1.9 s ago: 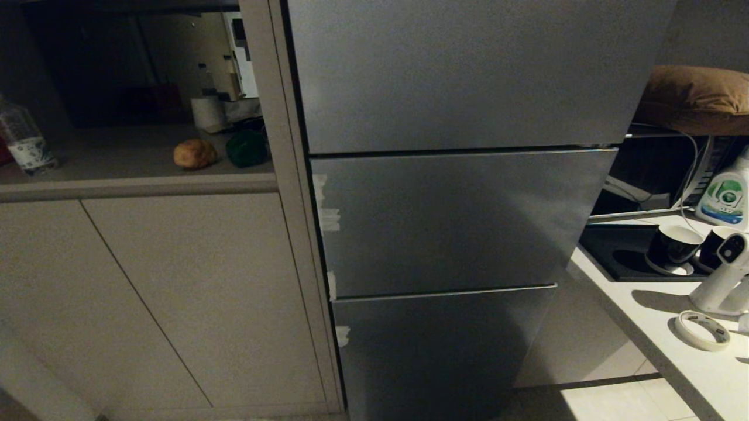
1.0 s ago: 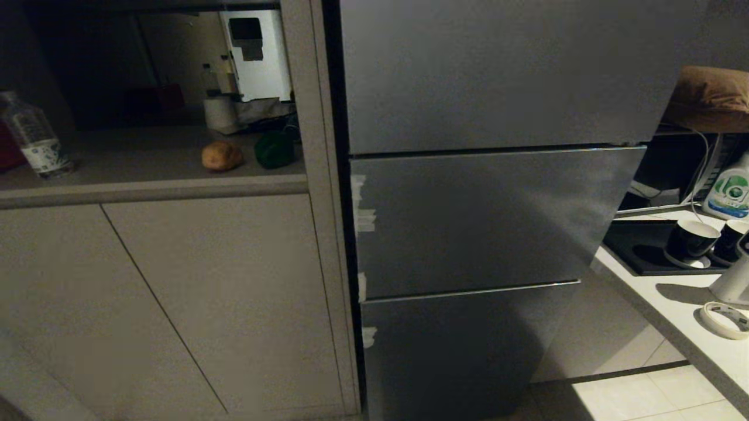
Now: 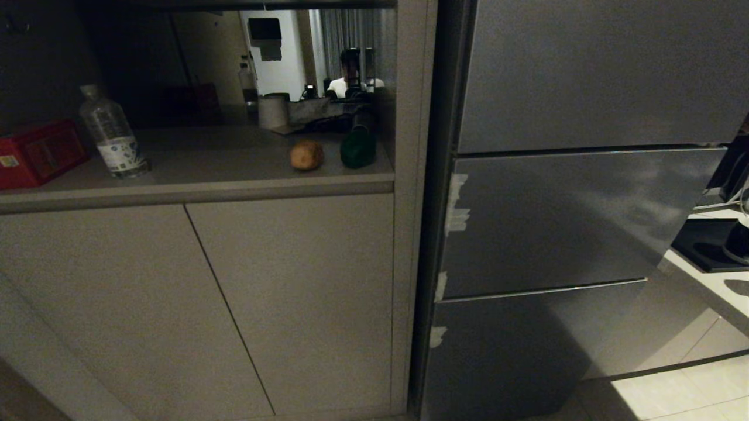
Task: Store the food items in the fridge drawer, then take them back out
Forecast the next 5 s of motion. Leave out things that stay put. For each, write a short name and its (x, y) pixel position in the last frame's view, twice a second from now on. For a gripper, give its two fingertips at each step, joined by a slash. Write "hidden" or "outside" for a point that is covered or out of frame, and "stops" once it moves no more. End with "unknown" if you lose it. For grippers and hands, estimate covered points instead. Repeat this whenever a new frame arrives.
silver middle fridge door: (565, 219) (576, 221) (557, 216) (464, 208) (423, 205) stops
robot's left gripper: outside outside outside outside outside outside (129, 334)/(131, 334) (235, 232)/(237, 232) (273, 209)/(274, 209) (293, 199)/(294, 199) (308, 193)/(309, 193)

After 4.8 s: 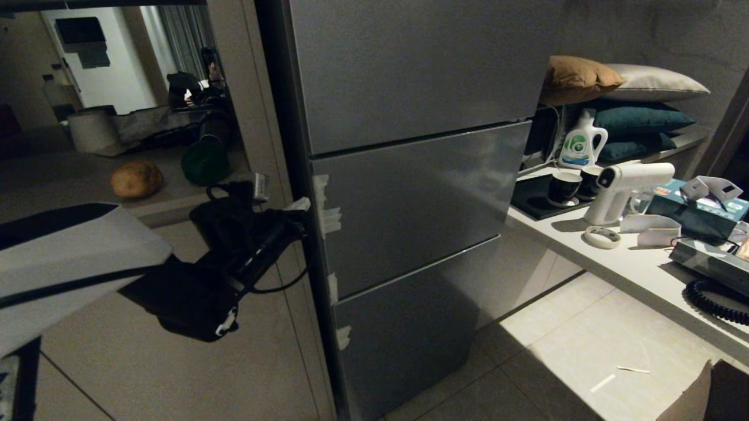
robot's left gripper: (306, 197)/(308, 197) (308, 190)/(310, 190) (318, 195)/(320, 195) (328, 198)/(329, 198) (337, 208)/(338, 208) (332, 207)/(334, 207) (308, 206)/(310, 206) (301, 193)/(303, 193) (309, 200)/(310, 200) (320, 211)/(321, 211) (336, 222)/(338, 222)

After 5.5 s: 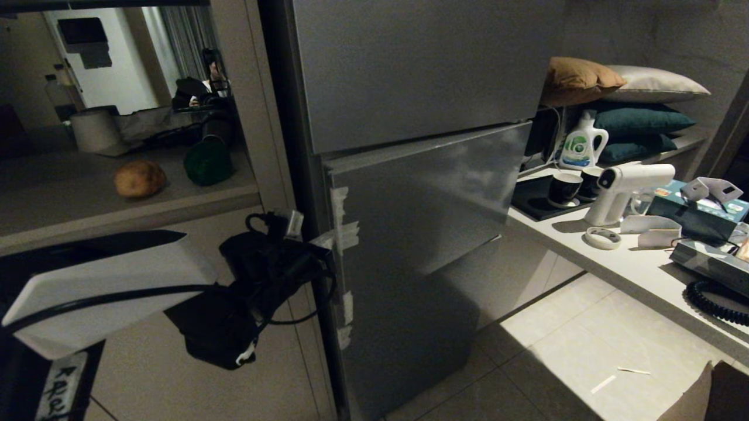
robot's left gripper: (342, 231)/(343, 231) (349, 260)/(350, 261) (346, 261)/(348, 261) (301, 220)/(302, 220) (308, 205)/(310, 205) (313, 211)/(315, 212) (326, 219)/(328, 220) (340, 224)/(342, 225) (326, 229)/(327, 229) (303, 210)/(305, 210) (303, 201)/(304, 201)

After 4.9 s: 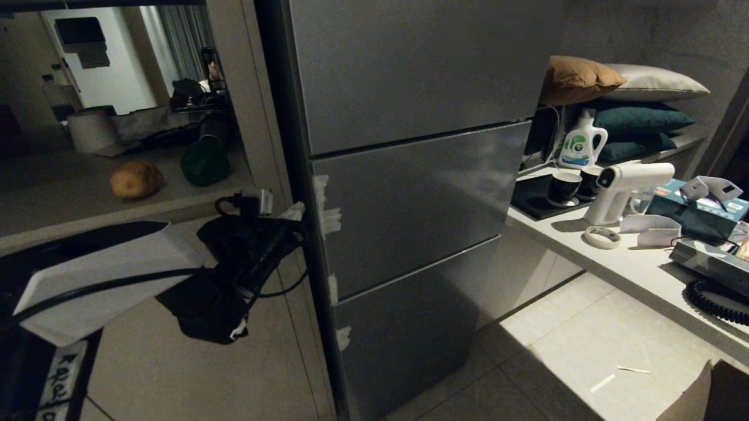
silver middle fridge door: (417, 205) (417, 205) (417, 205) (417, 205) (420, 208) (424, 213) (437, 223) (533, 258) (607, 251) (627, 242) (629, 238)
robot's left gripper: (302, 200)/(304, 201) (307, 203)/(309, 203) (318, 210)/(320, 210) (329, 218)/(331, 218) (338, 226)/(339, 227) (342, 242)/(343, 243) (364, 256)/(366, 257) (386, 270)/(387, 271) (335, 226)/(337, 227) (174, 185)/(176, 185) (99, 184)/(102, 183)

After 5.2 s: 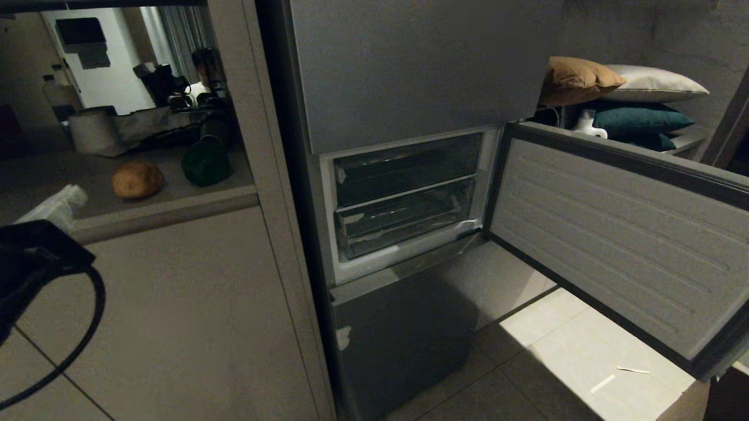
silver middle fridge door: (630, 236) (630, 236) (630, 236) (630, 236) (641, 239) (701, 253) (729, 253) (736, 239) (744, 213) (748, 183) (748, 163)
robot's left gripper: (70, 187)/(74, 187) outside outside outside outside stops

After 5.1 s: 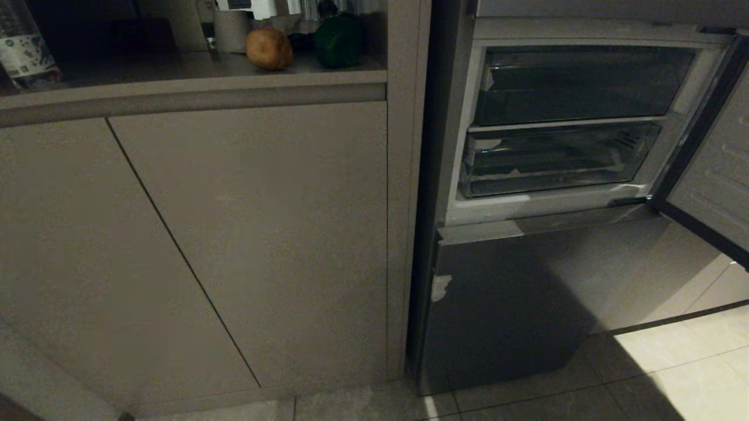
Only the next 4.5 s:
silver middle fridge door: (748, 160) (748, 170) (748, 179) (748, 187) stops
robot's right gripper: outside outside outside outside (700, 360)/(709, 351) (566, 290)/(589, 272) (522, 237)/(561, 223) (502, 217)/(548, 207) (495, 202)/(542, 195) (487, 192)/(535, 186)

